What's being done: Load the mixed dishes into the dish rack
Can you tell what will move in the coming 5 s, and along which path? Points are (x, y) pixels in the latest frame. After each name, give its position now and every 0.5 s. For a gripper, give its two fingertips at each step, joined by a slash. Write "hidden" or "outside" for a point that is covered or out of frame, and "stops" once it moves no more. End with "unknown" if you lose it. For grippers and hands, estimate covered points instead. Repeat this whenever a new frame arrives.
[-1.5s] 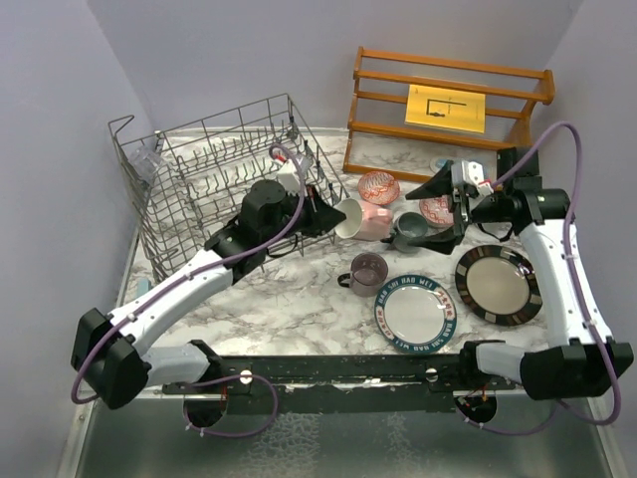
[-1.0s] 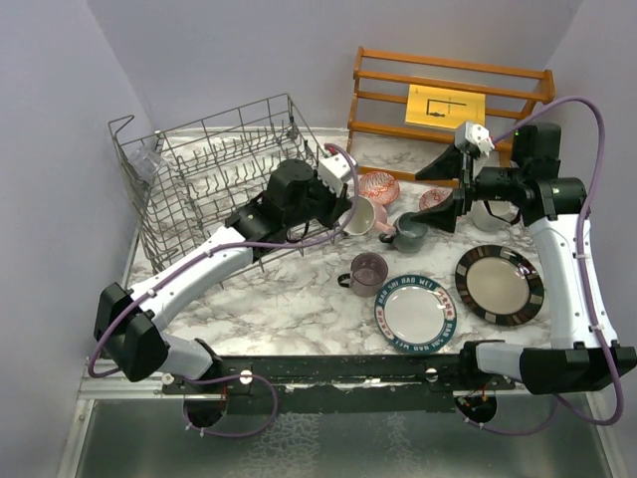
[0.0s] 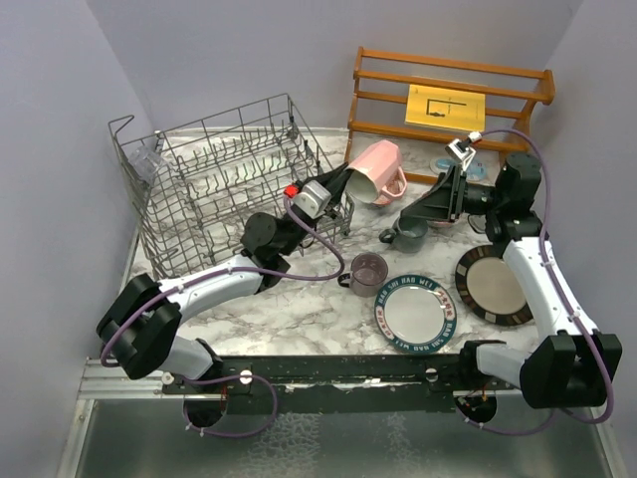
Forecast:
pink faceted mug: (377, 172) (387, 180) (396, 187) (398, 183) (395, 164) (344, 145) (264, 164) (199, 198) (188, 230) (183, 254) (181, 261)
robot's left gripper: (353, 164)/(353, 165) (373, 179)/(373, 179) (375, 180)/(376, 181) (355, 183)/(370, 197) (331, 170)/(356, 188) (278, 147)/(305, 157) (209, 144)/(245, 158) (202, 164)/(238, 179) (201, 168)/(237, 183) (204, 172)/(239, 187) (205, 174)/(240, 189)
robot's right gripper: (404, 210)/(401, 213) (406, 201)/(399, 211) (403, 209)/(402, 211) (408, 207)/(407, 209) (408, 186)/(408, 186) (353, 167)/(354, 164) (263, 183)/(264, 179) (207, 231)/(207, 226) (204, 239)/(204, 233) (201, 259)/(200, 254) (199, 260)/(198, 255)

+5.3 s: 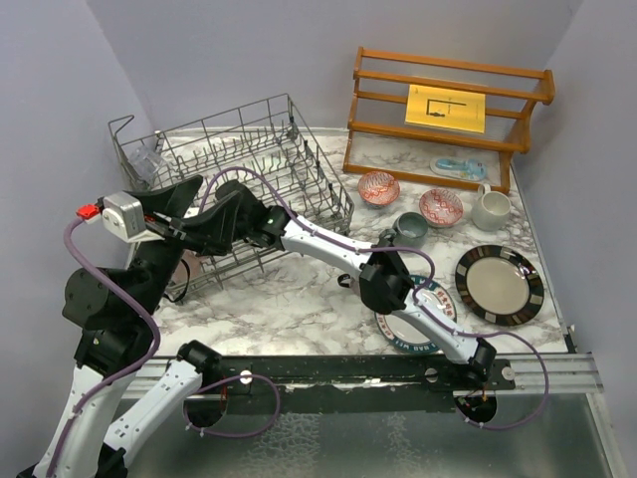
robot's left gripper: (204, 174)/(239, 190) (203, 175)/(238, 191) (204, 179)/(238, 197) (215, 184)/(247, 213) (268, 194)/(286, 227) (364, 230)/(373, 260) (381, 241)/(400, 260) (388, 251)/(410, 266) (381, 267)/(392, 277) (365, 252)/(381, 268) (350, 248)/(372, 271)
robot's right gripper: (195, 258)/(194, 251) (194, 265)/(191, 246) (189, 261)/(184, 229) (204, 233)/(199, 196) (309, 198)/(309, 165) (402, 204)/(413, 175) (427, 208)/(444, 193) (427, 209)/(445, 193) (428, 208)/(445, 192) (422, 232)/(431, 203) (399, 270)/(393, 233)

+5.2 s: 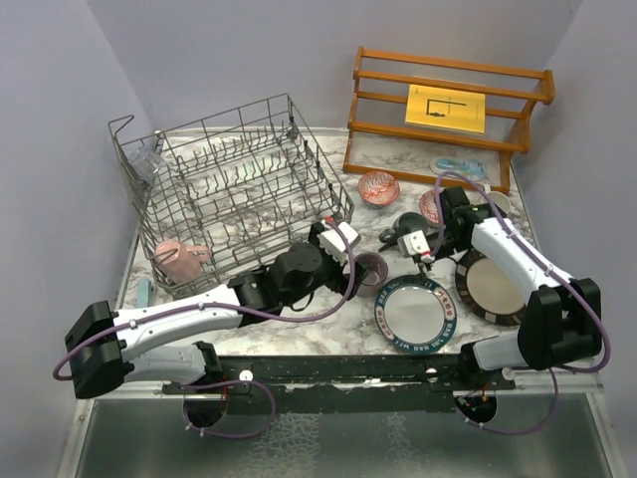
purple mug with black handle: (367, 274) (367, 274) (367, 272) (362, 271) (373, 260) (374, 265) (374, 266) (374, 266) (366, 271) (357, 276) (358, 270)
robot's left gripper: (341, 247)/(368, 271) (322, 252)/(351, 273) (316, 254)/(346, 275) (310, 257)/(339, 279) (320, 244)/(342, 277) (340, 230)/(356, 263) (356, 240)/(363, 263) (363, 255)/(364, 259) (357, 258)/(358, 261) (348, 261)/(349, 265) (353, 252)/(354, 257)
robot's right gripper: (391, 281)/(380, 251) (382, 292)/(371, 275) (375, 290)/(373, 286) (372, 288)/(370, 285) (381, 279)/(379, 275) (381, 284)/(380, 280) (381, 284)/(379, 280) (381, 286)/(380, 281) (387, 294)/(377, 259) (393, 273)/(387, 241) (383, 264)/(379, 251)

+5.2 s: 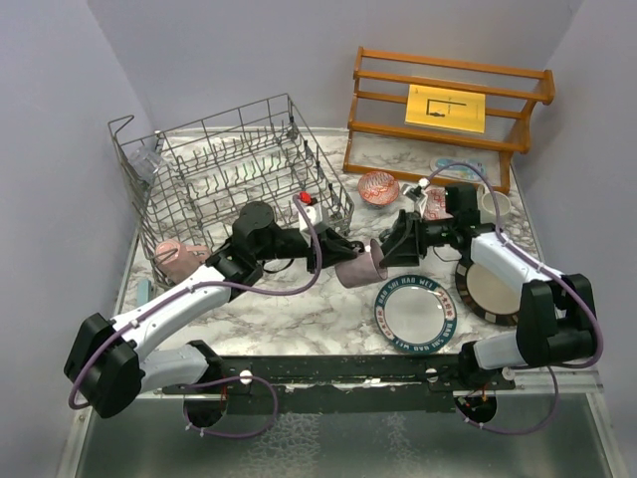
purple mug with black handle: (360, 265) (367, 247) (373, 228) (384, 200) (399, 164) (398, 178) (398, 186) (399, 187) (383, 184) (328, 154) (240, 134)
robot's left gripper: (357, 249)/(357, 253) (362, 246)/(363, 250) (349, 232)/(357, 254) (347, 218)/(356, 236) (372, 208)/(366, 215) (400, 212)/(390, 213) (411, 215)/(410, 215) (412, 216)/(412, 216) (401, 214)/(401, 214) (344, 181)/(346, 180) (243, 140)/(246, 138)
robot's right gripper: (380, 262)/(375, 254) (368, 259)/(368, 259) (372, 241)/(372, 240) (401, 170)/(402, 167) (412, 141)/(413, 137) (410, 153)/(411, 149) (409, 161)/(411, 157) (410, 166)/(412, 159) (408, 185)/(417, 154) (409, 186)/(421, 146) (393, 240)/(398, 216)

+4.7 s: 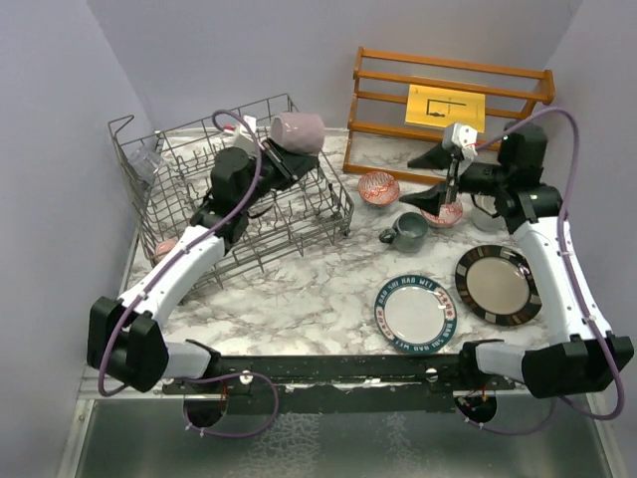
purple mug with black handle: (298, 134) (200, 133) hidden hidden hidden hidden hidden hidden (161, 186) stops
robot's left gripper: (312, 158)/(314, 157) (214, 153)/(216, 151) (178, 173)/(180, 171) (175, 185)/(177, 182) (178, 193)/(179, 190) (178, 191)/(178, 188) (177, 192)/(178, 184) (175, 192)/(177, 177) (173, 185)/(175, 174) (172, 181)/(174, 168) (170, 190)/(175, 164)
robot's right gripper: (400, 198)/(407, 167) (394, 238)/(400, 211) stops

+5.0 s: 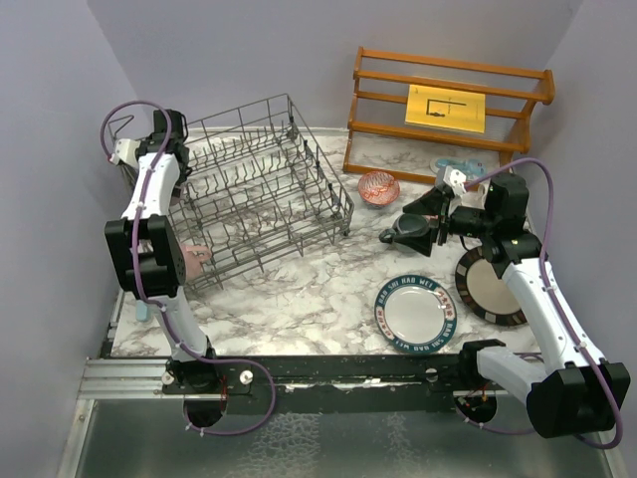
dark gray-green mug: (408, 232) (408, 232) (408, 232) (408, 232) (408, 232) (408, 232) (408, 232) (408, 232) (408, 231) (411, 218) (430, 162)
robot's left gripper: (170, 190)/(175, 164) (164, 180)/(174, 153) (251, 164)/(275, 154) (327, 211)/(343, 223) (352, 225)/(369, 243) (348, 228)/(368, 243) (347, 227)/(368, 242) (347, 227)/(368, 241) (347, 227)/(368, 241) (353, 223)/(372, 235) (372, 205)/(385, 203)
robot's right gripper: (395, 236)/(403, 209) (394, 243)/(400, 214) (399, 244)/(403, 215) (405, 237)/(414, 209) (410, 217)/(427, 198) (413, 217)/(427, 202) (412, 222)/(420, 211) (412, 222)/(416, 215) (415, 220)/(416, 218) (415, 214)/(417, 212) (429, 178)/(430, 176)

